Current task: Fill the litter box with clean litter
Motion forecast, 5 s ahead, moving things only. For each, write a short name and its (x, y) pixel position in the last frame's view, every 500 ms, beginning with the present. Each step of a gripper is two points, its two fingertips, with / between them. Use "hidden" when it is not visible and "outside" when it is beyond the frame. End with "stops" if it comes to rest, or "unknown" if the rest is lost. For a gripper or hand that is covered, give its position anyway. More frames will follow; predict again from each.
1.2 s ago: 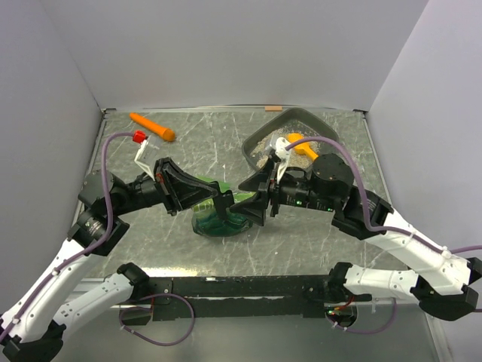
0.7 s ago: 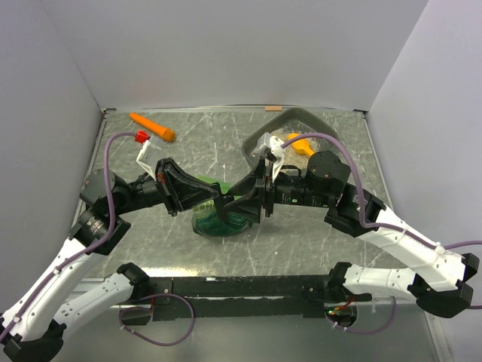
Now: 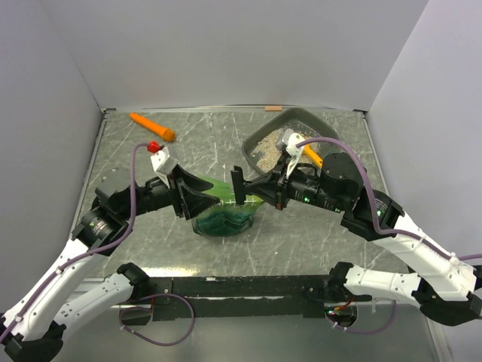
black bag clip: (239, 186) (252, 177) (249, 178) (246, 180) (246, 186) (239, 190) (236, 192) (239, 196) (239, 199) (237, 201) (231, 203)
robot's left gripper: (213, 186)/(220, 198) (215, 195)/(221, 205) (215, 199)/(220, 209) (215, 201)/(219, 208) (216, 201)/(216, 201) (216, 202)/(216, 202) (215, 203)/(215, 203) (216, 203)/(216, 203) (216, 203)/(216, 203) (215, 204)/(215, 204) (212, 206)/(212, 206)
robot's right gripper: (247, 184)/(247, 184) (260, 175)/(261, 175) (256, 176)/(257, 174) (252, 179)/(253, 177) (252, 187)/(252, 186) (245, 189)/(245, 187) (240, 191)/(240, 188) (244, 197)/(244, 195) (244, 197)/(244, 195) (242, 199)/(242, 197) (236, 201)/(236, 199)

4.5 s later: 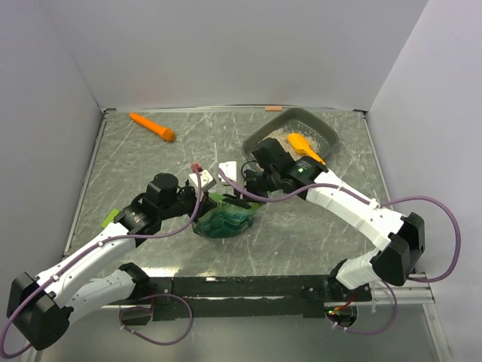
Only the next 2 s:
green litter bag: (224, 216) (219, 218) (215, 219) stops
robot's left gripper: (215, 204)/(215, 204) (211, 206)/(211, 206) (210, 205)/(210, 205) (209, 203)/(212, 207) (198, 173)/(217, 194)
robot's right gripper: (241, 199)/(241, 197) (235, 202)/(235, 200) (236, 214)/(236, 202) (238, 205)/(245, 177) (241, 183)/(260, 161)

